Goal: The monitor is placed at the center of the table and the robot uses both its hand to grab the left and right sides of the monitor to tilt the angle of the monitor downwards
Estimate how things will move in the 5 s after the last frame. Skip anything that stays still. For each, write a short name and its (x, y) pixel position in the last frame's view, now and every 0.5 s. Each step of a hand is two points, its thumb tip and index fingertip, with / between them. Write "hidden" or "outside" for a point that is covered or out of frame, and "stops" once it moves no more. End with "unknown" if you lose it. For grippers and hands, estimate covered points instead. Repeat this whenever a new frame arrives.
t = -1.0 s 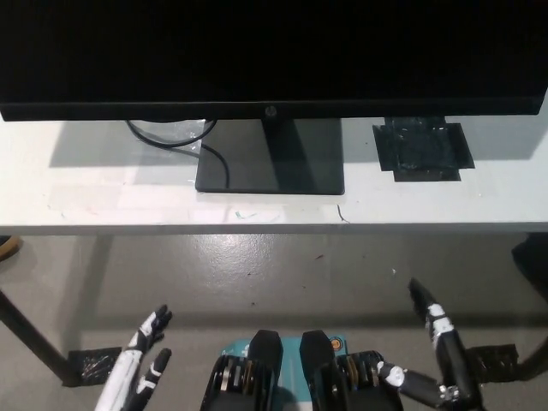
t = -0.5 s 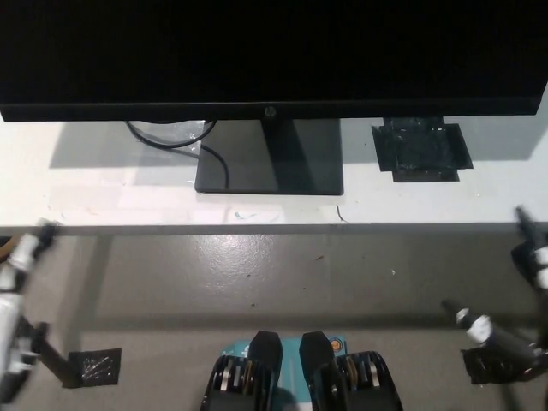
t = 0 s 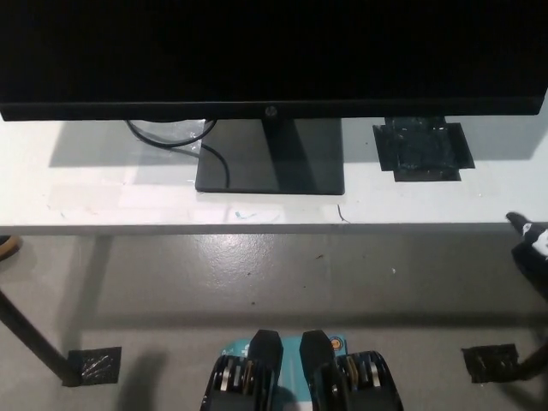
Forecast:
left robot hand: outside outside outside outside outside outside (21, 50)/(0, 21) (31, 94)/(0, 56) (21, 95)/(0, 56) (9, 93)/(0, 53) (14, 94)/(0, 53)
right robot hand: (509, 215)/(546, 141) (516, 150)/(546, 90) (516, 125)/(546, 66) (502, 105)/(546, 49) (495, 84)/(546, 37) (504, 77)/(546, 34) (507, 78)/(546, 34) (492, 74)/(546, 33) (485, 71)/(541, 30) (486, 80)/(536, 33) (487, 75)/(534, 28)

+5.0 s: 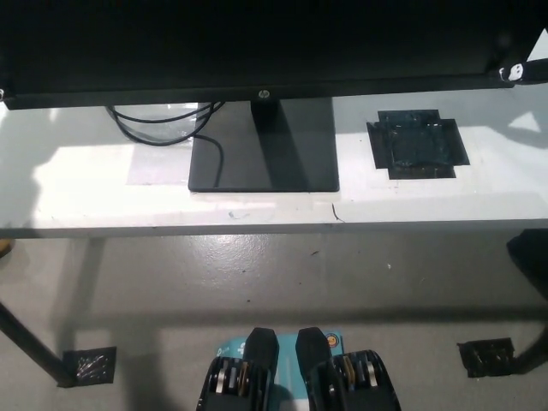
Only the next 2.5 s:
left robot hand: (14, 94)/(0, 53) (16, 92)/(0, 51) (47, 157)/(2, 103) (83, 278)/(54, 217) (145, 331)/(136, 259) (173, 325)/(174, 268)
right robot hand: (487, 75)/(534, 28) (490, 71)/(538, 26) (499, 92)/(546, 45) (487, 215)/(545, 134) (400, 308)/(466, 208) (349, 333)/(409, 248)

